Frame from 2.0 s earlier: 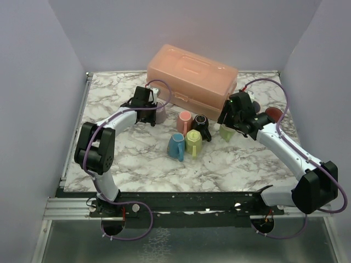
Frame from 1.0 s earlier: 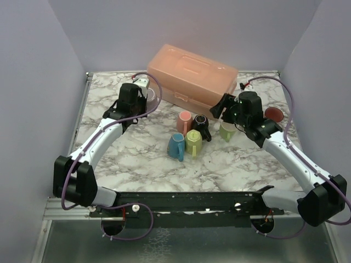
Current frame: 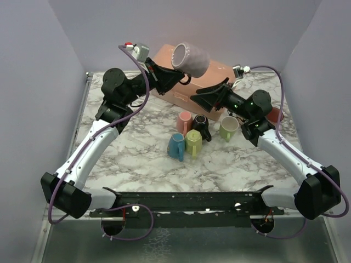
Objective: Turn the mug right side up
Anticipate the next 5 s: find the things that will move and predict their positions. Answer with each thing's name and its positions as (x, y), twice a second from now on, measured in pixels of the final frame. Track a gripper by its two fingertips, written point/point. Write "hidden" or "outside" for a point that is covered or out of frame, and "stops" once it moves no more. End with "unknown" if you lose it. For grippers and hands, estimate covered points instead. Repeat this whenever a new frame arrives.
mauve mug with black handle: (190, 60) (209, 61) (213, 60) (211, 56) (208, 54) (218, 47) (253, 63) (262, 96) (253, 124) (248, 135) (247, 134)
robot's left gripper: (182, 72)/(183, 73) (199, 74)/(200, 75) (203, 74)/(203, 76) (204, 73)/(204, 74) (205, 72)/(205, 74) (199, 70)/(206, 83) (180, 70)/(196, 77) (171, 78)/(190, 81) (168, 83)/(188, 85) (166, 84)/(186, 86) (167, 86)/(187, 88)
robot's right gripper: (191, 97)/(196, 91) (200, 90)/(200, 81) (205, 82)/(203, 77) (206, 76)/(204, 73) (206, 72)/(205, 71) (215, 64)/(216, 64) (248, 75)/(249, 75) (260, 109)/(261, 110) (251, 141)/(252, 141) (246, 139)/(247, 140) (247, 142)/(248, 142)

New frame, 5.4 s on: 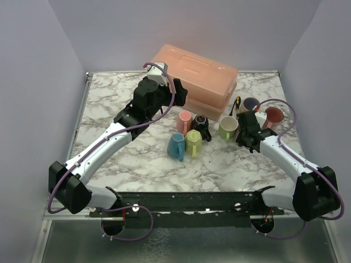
salmon pink mug: (184, 122) (184, 122) (184, 122) (184, 122) (182, 121) (179, 121) (180, 122) (180, 122) (176, 120) hidden (186, 82)
robot's left gripper: (167, 89)/(187, 91) (163, 108)/(182, 111) (171, 124)/(187, 126) (172, 129)/(188, 131) (169, 125)/(180, 126) (171, 123)/(178, 124) (174, 122)/(179, 124) (174, 125)/(178, 126) (173, 124)/(175, 125) (161, 110)/(163, 111) (176, 92)/(178, 93)
robot's right gripper: (241, 140)/(244, 141) (238, 134)/(246, 137) (241, 126)/(248, 130) (240, 126)/(248, 131) (238, 127)/(246, 132) (236, 128)/(244, 132) (235, 127)/(243, 131) (235, 127)/(243, 131) (235, 127)/(243, 131) (232, 116)/(240, 121) (214, 95)/(220, 95)

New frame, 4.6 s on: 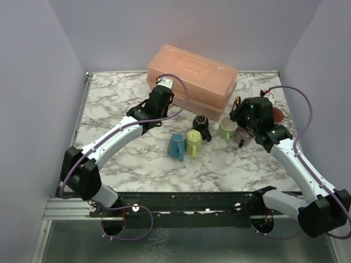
salmon pink mug: hidden (186, 82) (203, 65) (212, 65) (213, 64) (212, 62) (219, 53) (238, 48) (276, 75) (290, 107) (285, 128)
robot's left gripper: (160, 108)/(162, 108) (180, 91)/(182, 92) (197, 77)/(198, 78) (206, 77)/(206, 79) (207, 77)/(207, 79) (207, 77)/(208, 78) (202, 68)/(209, 82) (171, 70)/(189, 72) (168, 75)/(186, 76) (167, 78)/(186, 78) (166, 78)/(186, 79)
robot's right gripper: (231, 113)/(239, 118) (213, 94)/(218, 93) (213, 92)/(214, 86) (216, 89)/(213, 81) (212, 84)/(211, 81) (210, 80)/(210, 80) (216, 72)/(216, 71) (235, 61)/(235, 60) (275, 87)/(276, 87) (284, 119)/(284, 119) (271, 142)/(272, 142)

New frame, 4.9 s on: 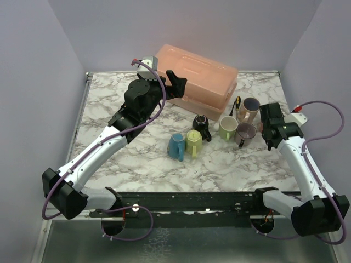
salmon pink mug: (287, 126) (278, 138) (272, 139) (269, 141) stops
blue mug with red flower: (176, 146) (176, 146) (176, 146) (176, 146) (176, 146) (176, 146) (176, 146) (175, 143) (174, 141) (174, 140) (171, 138)
robot's left gripper: (167, 78)/(186, 79) (166, 79)/(185, 80) (165, 81)/(185, 81) (165, 84)/(185, 85) (165, 114)/(184, 117) (168, 148)/(187, 149) (164, 148)/(182, 150) (161, 143)/(174, 145) (165, 142)/(174, 144) (167, 142)/(172, 144) (169, 143)/(170, 144)
robot's right gripper: (273, 139)/(274, 139) (264, 151)/(265, 151) (261, 147)/(262, 148) (260, 136)/(267, 143) (256, 123)/(265, 131) (246, 122)/(256, 128) (245, 126)/(254, 133) (245, 125)/(254, 132) (243, 126)/(252, 133) (237, 130)/(247, 137) (231, 135)/(240, 142)

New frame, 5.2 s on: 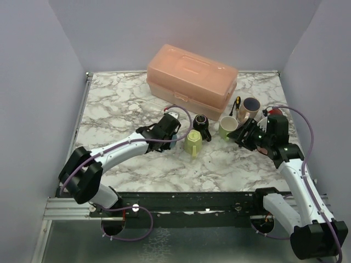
blue mug with red flower: (169, 137) (168, 107) (205, 78) (222, 77) (232, 77) (231, 75) (235, 80) (240, 106) (217, 131) (221, 148) hidden
robot's left gripper: (164, 143)/(166, 143) (164, 116)/(166, 116) (202, 90)/(204, 91) (225, 90)/(225, 91) (231, 92)/(231, 92) (229, 89)/(230, 89) (218, 97)/(227, 101) (188, 110)/(205, 114) (177, 126)/(195, 128) (172, 136)/(190, 139) (176, 144)/(193, 147)
robot's right gripper: (228, 135)/(235, 140) (226, 124)/(230, 125) (235, 118)/(234, 113) (240, 100)/(239, 96) (233, 93)/(233, 92) (229, 92)/(229, 92) (237, 93)/(238, 93) (241, 119)/(242, 119) (221, 140)/(222, 140) (223, 156)/(224, 156) (223, 162)/(225, 162)

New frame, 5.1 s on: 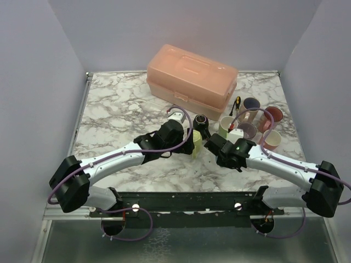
faceted yellow-green mug: (193, 142) (193, 142) (192, 142) (191, 141) (190, 140) (189, 139) (190, 122) (200, 98) (216, 94) stops
robot's left gripper: (177, 144)/(194, 147) (180, 147)/(196, 150) (182, 149)/(198, 152) (178, 146)/(188, 147) (181, 147)/(187, 148) (184, 147)/(186, 147) (183, 132)/(185, 132) (193, 103)/(195, 104) (212, 108)/(213, 110) (213, 112)/(213, 114) (213, 112)/(213, 113)
robot's right gripper: (223, 161)/(224, 162) (214, 156)/(224, 159) (219, 150)/(229, 154) (221, 151)/(231, 155) (221, 151)/(231, 155) (221, 150)/(231, 155) (217, 138)/(226, 143) (205, 124)/(212, 123) (202, 126)/(203, 117) (213, 124)/(211, 113) (207, 118)/(207, 117)

